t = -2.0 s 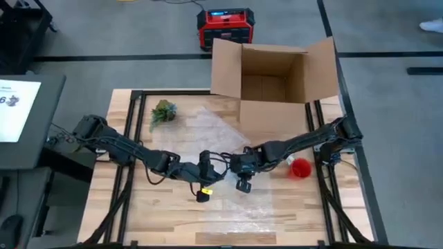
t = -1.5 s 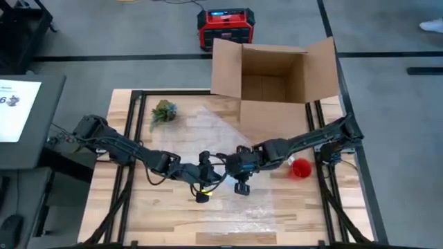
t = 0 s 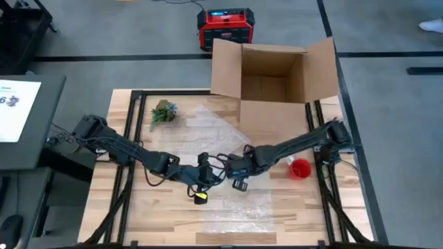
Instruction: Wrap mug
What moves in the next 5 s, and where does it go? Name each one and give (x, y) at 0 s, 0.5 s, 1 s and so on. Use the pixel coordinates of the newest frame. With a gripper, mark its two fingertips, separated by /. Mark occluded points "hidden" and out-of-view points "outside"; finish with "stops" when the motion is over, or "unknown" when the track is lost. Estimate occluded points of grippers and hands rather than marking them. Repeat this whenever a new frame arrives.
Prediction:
bubble wrap sheet: (237, 199) (239, 199) (240, 199) (241, 199) (241, 199) (241, 199) (241, 199) (241, 198) (240, 196) (239, 191) (237, 182)
right gripper: (233, 167)/(231, 175) (235, 172)/(234, 182) (238, 177)/(238, 188) (242, 188)/(244, 200) (248, 214)/(252, 225) (250, 225)/(255, 237) (247, 224)/(252, 232) (246, 222)/(248, 225) (242, 211)/(242, 213) (237, 192)/(238, 194) (234, 172)/(234, 174)

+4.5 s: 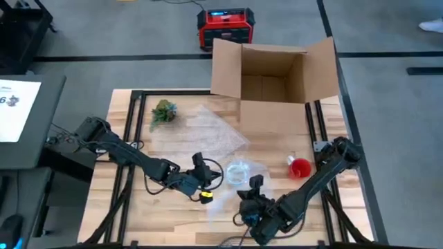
bubble wrap sheet: (239, 191) (237, 182) (237, 174) (239, 174) (241, 174) stops
left gripper: (221, 174)/(221, 176) (217, 177)/(217, 179) (213, 192)/(211, 198) (216, 176)/(216, 186) (219, 169)/(220, 179) (223, 168)/(224, 175) (223, 167)/(225, 170) stops
right gripper: (237, 192)/(238, 194) (234, 172)/(234, 174) (228, 163)/(228, 165) (227, 161)/(227, 163) (227, 160)/(227, 162) (227, 159)/(227, 162) (233, 158)/(233, 166) (236, 176)/(238, 187) (239, 187)/(240, 200) (244, 169)/(243, 181) (246, 160)/(244, 173)

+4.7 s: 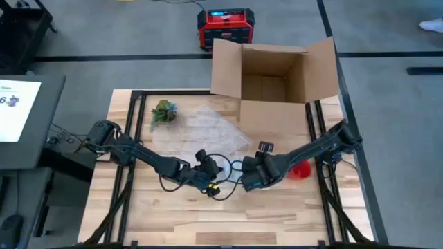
left gripper: (223, 168)/(224, 170) (221, 165)/(221, 167) (218, 162)/(219, 164) (214, 160)/(215, 162) (209, 159)/(210, 161) (205, 161)/(206, 163) stops
right gripper: (246, 161)/(244, 174) (246, 160)/(243, 172) (246, 158)/(243, 171) (244, 160)/(240, 172) (239, 164)/(236, 176) (233, 166)/(229, 177) (230, 168)/(228, 176) stops

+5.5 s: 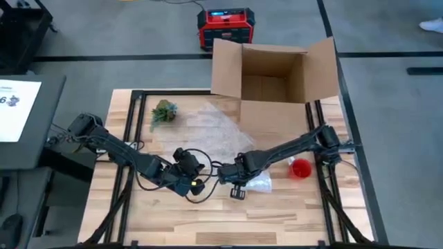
right gripper: (230, 172)/(229, 176) (230, 172)/(229, 184) (232, 170)/(231, 182) (235, 169)/(233, 180) (237, 167)/(235, 178) (237, 166)/(235, 177) (236, 165)/(234, 176) (233, 163)/(230, 174) (232, 169)/(231, 173) (235, 169)/(235, 172) (237, 170)/(236, 173)

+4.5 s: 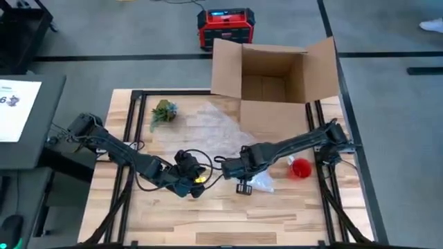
right gripper: (235, 169)/(235, 172) (237, 170)/(236, 173) (238, 169)/(237, 172) (235, 166)/(233, 171) (230, 168)/(229, 172) (231, 171)/(231, 178) (236, 174)/(236, 186) (234, 179)/(236, 191) (235, 185)/(241, 195) (239, 187)/(246, 197) (240, 187)/(243, 196)

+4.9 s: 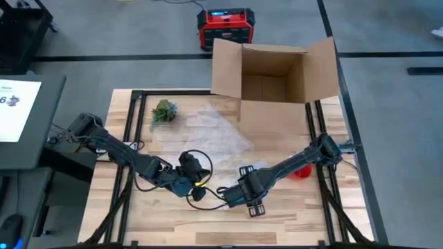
bubble wrap sheet: (242, 181) (244, 180) (246, 180) (245, 181) (244, 183) (244, 182) (245, 182) (247, 182) (248, 183) (250, 182) (251, 182)
right gripper: (241, 187)/(245, 197) (237, 186)/(236, 190) (238, 185)/(237, 189) (238, 186)/(237, 190) (238, 187)/(237, 191) (238, 190)/(238, 193) (241, 190)/(241, 194) (240, 186)/(239, 190) (236, 179)/(234, 182) (238, 176)/(236, 179) (242, 181)/(240, 184)

